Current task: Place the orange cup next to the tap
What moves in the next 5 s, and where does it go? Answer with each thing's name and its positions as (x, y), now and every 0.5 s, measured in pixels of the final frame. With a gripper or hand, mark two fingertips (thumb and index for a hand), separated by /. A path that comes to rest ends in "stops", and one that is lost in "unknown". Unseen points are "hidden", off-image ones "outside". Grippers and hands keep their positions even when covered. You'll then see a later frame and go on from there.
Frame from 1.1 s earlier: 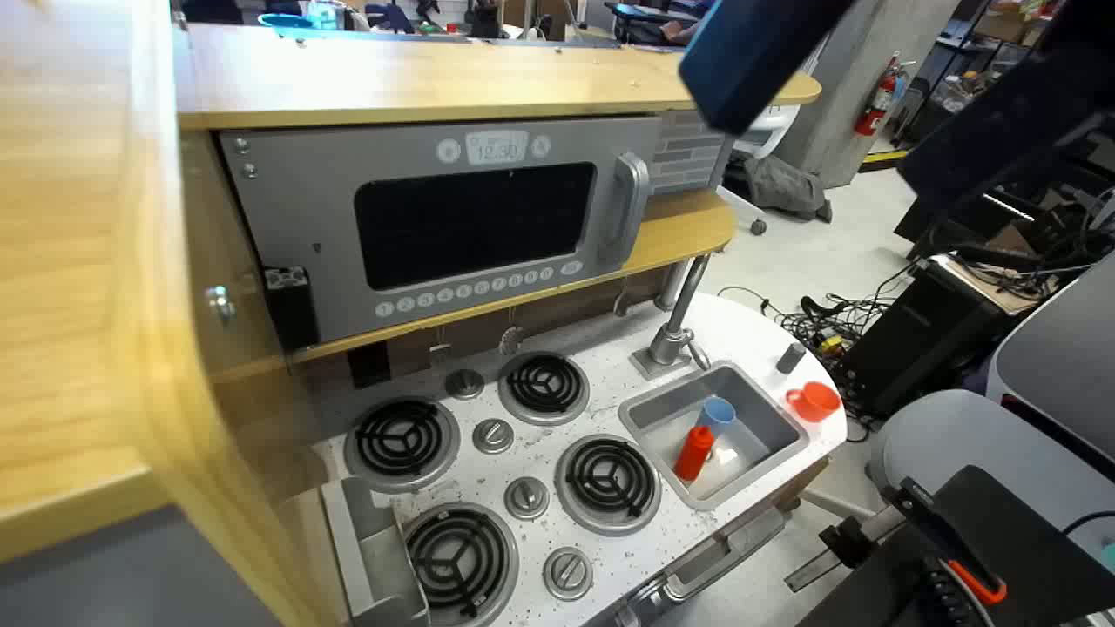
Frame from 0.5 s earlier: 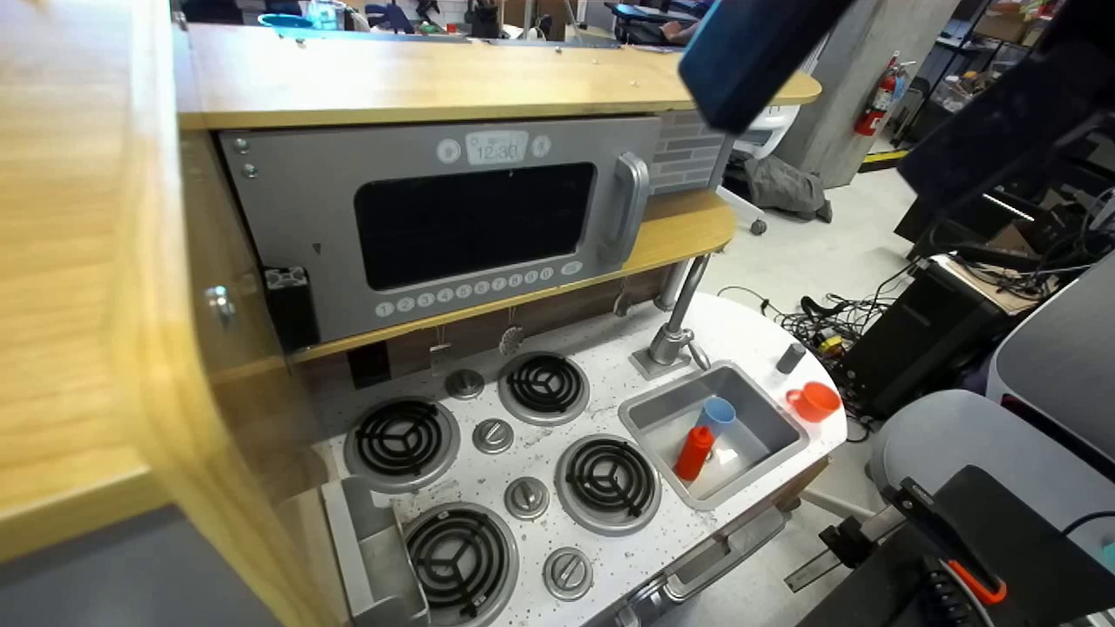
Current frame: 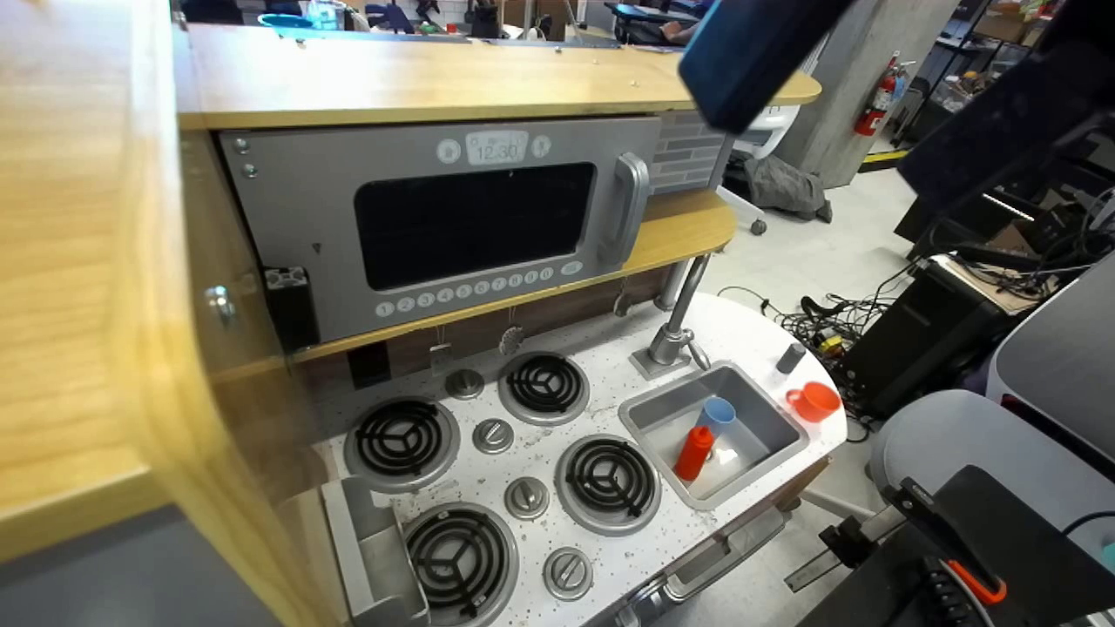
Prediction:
gripper: (917, 175)/(729, 95) (919, 180)/(754, 112) (960, 166)/(874, 128) (990, 246)/(922, 236) (982, 302)/(918, 302) (941, 317)/(889, 323) (903, 345)/(873, 369) (889, 369)/(872, 401) (853, 385)/(848, 424) (836, 399)/(837, 441) (825, 414)/(828, 447)

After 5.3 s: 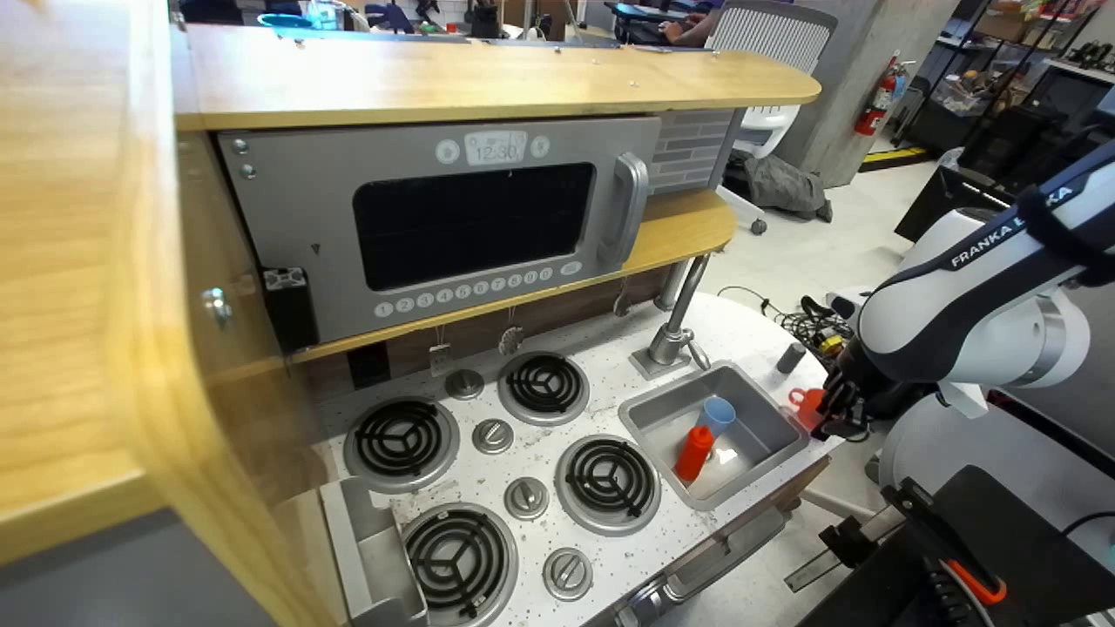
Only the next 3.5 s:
orange cup: (814, 408) (813, 378) (813, 329) (798, 304) (763, 317) (748, 327) (747, 335) (746, 341)
human hand: outside outside outside (1106, 350)/(1084, 346) (1088, 360)/(1058, 360) outside outside outside
gripper: (818, 421)/(819, 438) (819, 388)/(818, 389) (810, 333)/(809, 335) (792, 306)/(791, 307) (752, 321)/(751, 322) (740, 335)/(738, 336) (746, 343)/(734, 348) (741, 312)/(709, 326)

